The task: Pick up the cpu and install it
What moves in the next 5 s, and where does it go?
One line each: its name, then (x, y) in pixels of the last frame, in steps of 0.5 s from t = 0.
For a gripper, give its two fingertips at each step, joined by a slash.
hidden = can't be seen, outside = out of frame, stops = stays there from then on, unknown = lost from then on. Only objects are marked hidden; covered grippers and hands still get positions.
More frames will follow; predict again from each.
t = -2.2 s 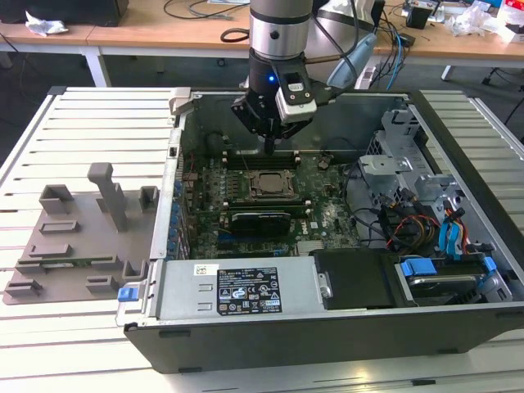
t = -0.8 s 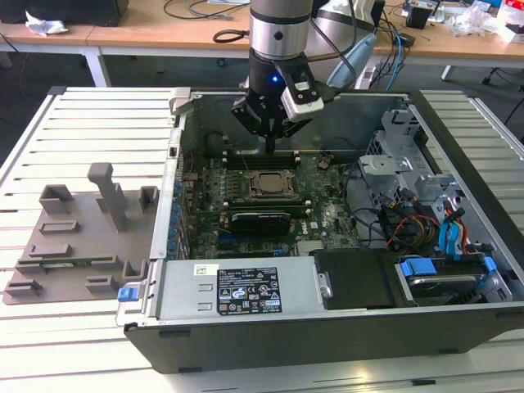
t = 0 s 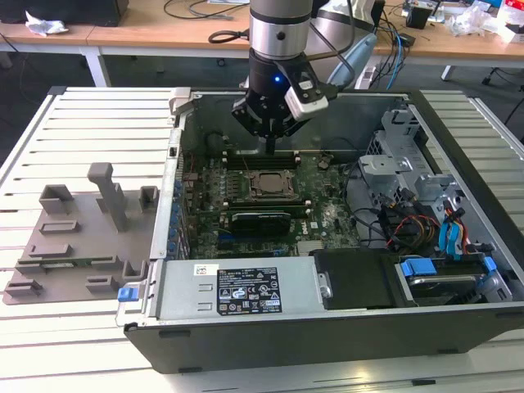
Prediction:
gripper: (270, 152)/(270, 152) (270, 152)/(270, 152) (270, 152)/(270, 152) (269, 152)/(269, 152) (264, 152)/(264, 152) (262, 152)/(262, 152) (257, 153)/(257, 153) (253, 152)/(253, 152) (250, 152)/(249, 152) (231, 152)/(231, 152) (231, 152)/(230, 152)

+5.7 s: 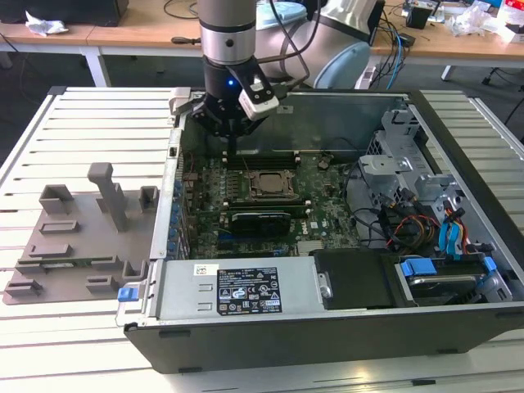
silver CPU socket lever: (244, 160) (246, 160) (248, 159) (251, 159) (255, 160) (259, 161) (263, 162) (267, 163) stops
gripper: (232, 151)/(232, 151) (239, 151)/(239, 151) (244, 151)/(244, 151) (246, 153)/(246, 153) (249, 154)/(248, 154) (249, 157)/(249, 157) (249, 161)/(249, 161) (249, 164)/(248, 164) (249, 167)/(248, 167) (248, 169)/(248, 169) (254, 169)/(254, 169)

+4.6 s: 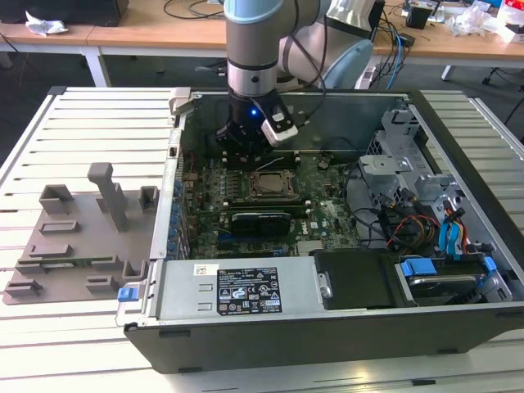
gripper: (249, 169)/(249, 169) (255, 169)/(255, 169) (266, 169)/(266, 169) (275, 169)/(275, 169) (280, 170)/(280, 170) (280, 171)/(280, 171) (281, 167)/(280, 167) (282, 172)/(281, 172) (283, 178)/(282, 178) (284, 173)/(283, 173) (284, 170)/(284, 170)

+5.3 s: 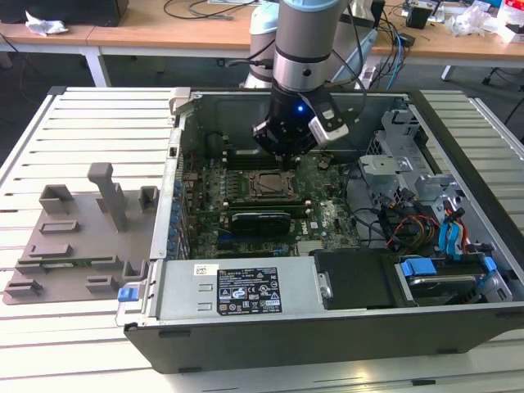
gripper: (284, 169)/(284, 169) (285, 164)/(285, 164) (285, 161)/(285, 161) (285, 161)/(285, 161) (285, 161)/(285, 161) (286, 163)/(286, 163) (287, 166)/(286, 166) (287, 169)/(287, 169) (288, 172)/(288, 172) (288, 176)/(288, 176) (289, 179)/(289, 179)

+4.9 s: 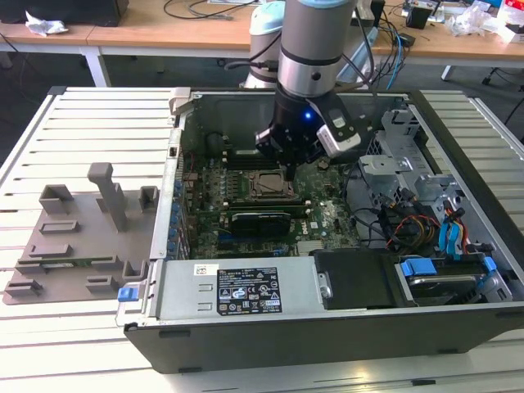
gripper: (289, 178)/(288, 178) (289, 181)/(289, 181) (287, 183)/(287, 183) (286, 188)/(286, 188) (278, 194)/(278, 194) (273, 191)/(273, 191) (268, 194)/(267, 194) (261, 197)/(261, 197) (253, 199)/(253, 199) (248, 197)/(247, 197) (248, 198)/(247, 198)

